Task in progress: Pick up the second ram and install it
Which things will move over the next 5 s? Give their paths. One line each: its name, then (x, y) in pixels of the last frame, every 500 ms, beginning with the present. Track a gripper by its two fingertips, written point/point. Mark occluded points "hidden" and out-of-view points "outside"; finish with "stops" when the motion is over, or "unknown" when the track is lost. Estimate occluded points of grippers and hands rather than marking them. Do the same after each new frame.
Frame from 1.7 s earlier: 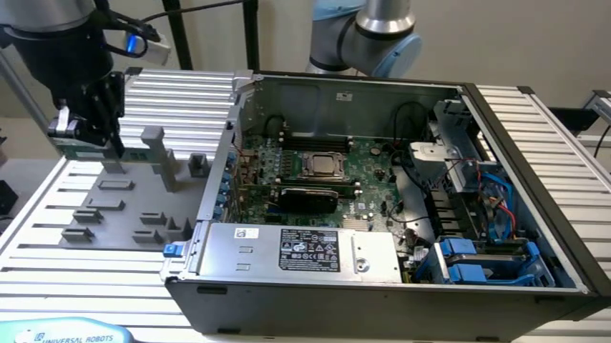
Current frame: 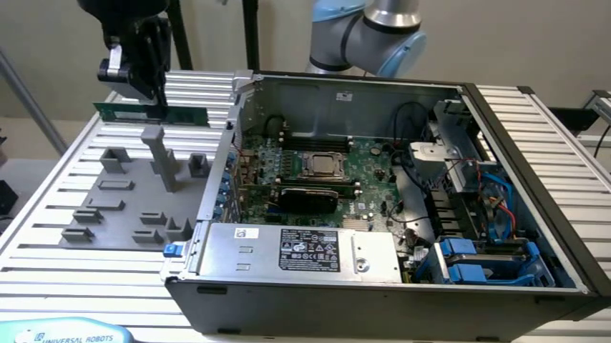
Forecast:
green RAM stick: (152, 114) (170, 113) (189, 113) (209, 111) (228, 110) (246, 109) (261, 107) (273, 106) (285, 106) (297, 106) (309, 107)
gripper: (161, 113)/(160, 115) (180, 111)/(179, 113) (199, 112)/(198, 114) (218, 111)/(218, 113) (237, 110)/(237, 112) (255, 108)/(255, 110) (269, 107)/(269, 108) (281, 105)/(281, 107) (291, 103)/(291, 105) (301, 104)/(301, 105) (316, 106)/(316, 108)

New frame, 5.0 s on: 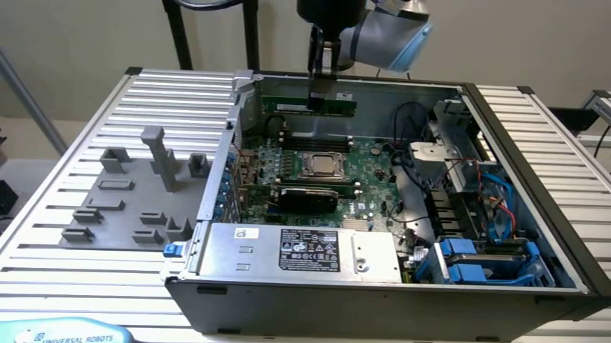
green RAM stick: (309, 107) (316, 111) (323, 116) (328, 119) (328, 120) (328, 121) (328, 121) (328, 122) (328, 122) (327, 123) (326, 127)
gripper: (316, 106)/(316, 108) (331, 110)/(331, 112) (335, 115)/(335, 116) (334, 118)/(334, 120) (334, 120)/(334, 122) (334, 120)/(334, 122) (334, 120)/(334, 122) (334, 120)/(334, 122) (334, 120)/(334, 122) (332, 122)/(332, 124) (330, 127)/(330, 128)

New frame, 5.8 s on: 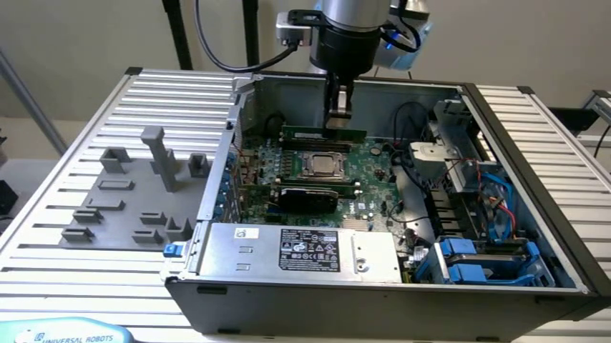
green RAM stick: (325, 134) (324, 138) (323, 141) (323, 145) (322, 149) (321, 153) (321, 157) (320, 160) (320, 164) (319, 168) (319, 171)
gripper: (329, 134)/(329, 135) (328, 137)/(329, 139) (328, 142)/(328, 143) (327, 145)/(327, 147) (326, 149)/(327, 150) (326, 153)/(326, 154) (325, 156)/(325, 158) (325, 160)/(325, 162) (324, 164)/(324, 165) (324, 167)/(324, 169) (323, 171)/(323, 172)

